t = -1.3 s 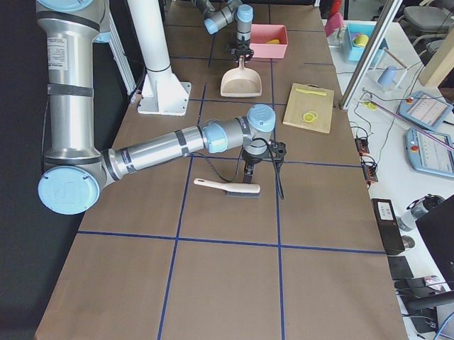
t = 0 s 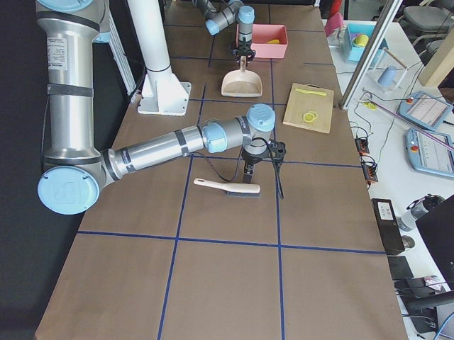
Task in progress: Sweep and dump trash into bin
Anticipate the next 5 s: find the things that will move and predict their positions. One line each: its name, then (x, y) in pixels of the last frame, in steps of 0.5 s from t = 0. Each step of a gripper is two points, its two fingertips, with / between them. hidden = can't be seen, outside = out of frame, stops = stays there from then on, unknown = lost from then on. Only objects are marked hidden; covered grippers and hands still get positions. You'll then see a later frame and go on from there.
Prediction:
robot's left gripper: (245, 67)/(239, 66) (248, 65)/(238, 65) (253, 59)/(239, 60) (270, 33)/(257, 39) (276, 8)/(268, 17) outside/(270, 0) outside outside outside/(262, 1) outside/(259, 1) outside
robot's right gripper: (250, 161)/(246, 181) (250, 161)/(247, 181) (251, 161)/(247, 181) (257, 160)/(253, 180) (263, 159)/(260, 179) (266, 159)/(263, 179) (263, 175)/(263, 196) (251, 207)/(251, 232) (247, 215)/(247, 240) stops

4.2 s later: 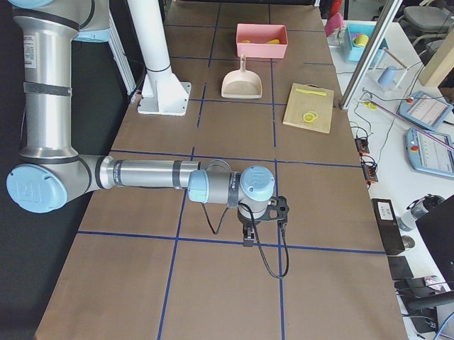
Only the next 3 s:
robot's right gripper: (247, 215)/(247, 241) (248, 215)/(247, 240) (249, 214)/(248, 240) (247, 216)/(247, 241) (244, 224)/(241, 250) stops

